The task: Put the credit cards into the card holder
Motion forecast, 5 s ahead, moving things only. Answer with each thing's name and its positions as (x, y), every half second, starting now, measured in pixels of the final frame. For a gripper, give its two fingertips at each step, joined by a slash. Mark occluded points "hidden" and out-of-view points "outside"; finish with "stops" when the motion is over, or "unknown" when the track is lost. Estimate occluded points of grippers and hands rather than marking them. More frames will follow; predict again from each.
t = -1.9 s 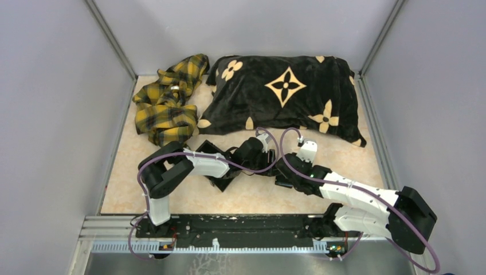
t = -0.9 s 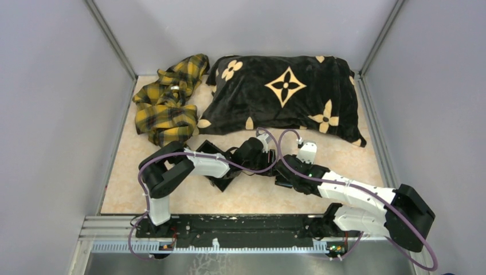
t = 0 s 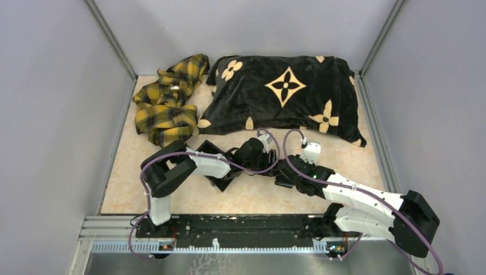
robot's right gripper: (297, 171)/(301, 172) (298, 170)/(299, 170) (296, 170)/(296, 170) (293, 168)/(293, 168) (292, 168)/(292, 168) (292, 168)/(292, 168) (292, 168)/(292, 168) (291, 168)/(291, 168) (289, 168)/(289, 168) (290, 171)/(292, 171) (291, 173)/(294, 173)

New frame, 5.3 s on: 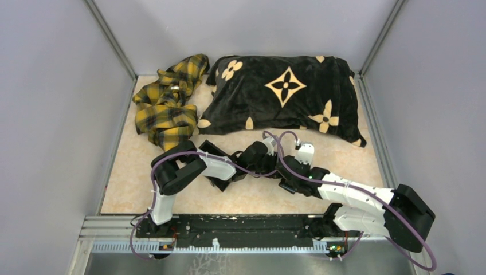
black card holder: (292, 179) (292, 179) (292, 179) (292, 179) (292, 179) (291, 179) (285, 174) (280, 173) stops
robot's left gripper: (284, 174)/(288, 175) (284, 174)/(288, 175) (283, 174)/(289, 175) (280, 178)/(285, 179) (279, 180)/(283, 180) (277, 182)/(281, 183) (274, 185)/(277, 186) (271, 188)/(274, 189) (269, 184)/(274, 184) (266, 175)/(271, 175) (266, 173)/(272, 173)
robot's right gripper: (291, 173)/(295, 174) (290, 170)/(294, 171) (295, 172)/(300, 173) (302, 179)/(303, 179) (309, 187)/(309, 187) (303, 182)/(303, 182) (298, 175)/(298, 175) (294, 172)/(295, 173) (293, 162)/(299, 163) (285, 162)/(291, 163) (283, 165)/(289, 165)

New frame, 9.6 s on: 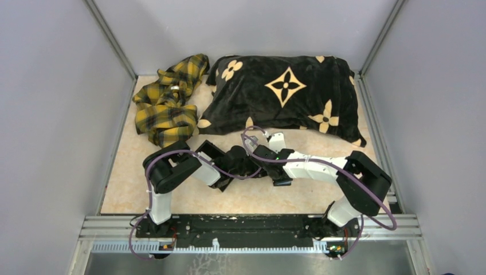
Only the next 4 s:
black card holder: (280, 173) (280, 173) (279, 172) (279, 171) (279, 171) (274, 171) hidden (270, 179) (270, 179)
robot's left gripper: (271, 172)/(273, 172) (271, 172)/(273, 172) (271, 172)/(272, 172) (271, 173)/(272, 173) (271, 173)/(272, 173) (265, 170)/(271, 170) (259, 166)/(268, 166) (246, 147)/(258, 148) (215, 155)/(228, 155)
robot's right gripper: (283, 168)/(283, 168) (282, 168)/(282, 168) (282, 169)/(282, 169) (281, 169)/(281, 169) (279, 169)/(281, 168) (274, 172)/(279, 171) (266, 174)/(273, 173) (276, 168)/(289, 168) (290, 164)/(313, 168)

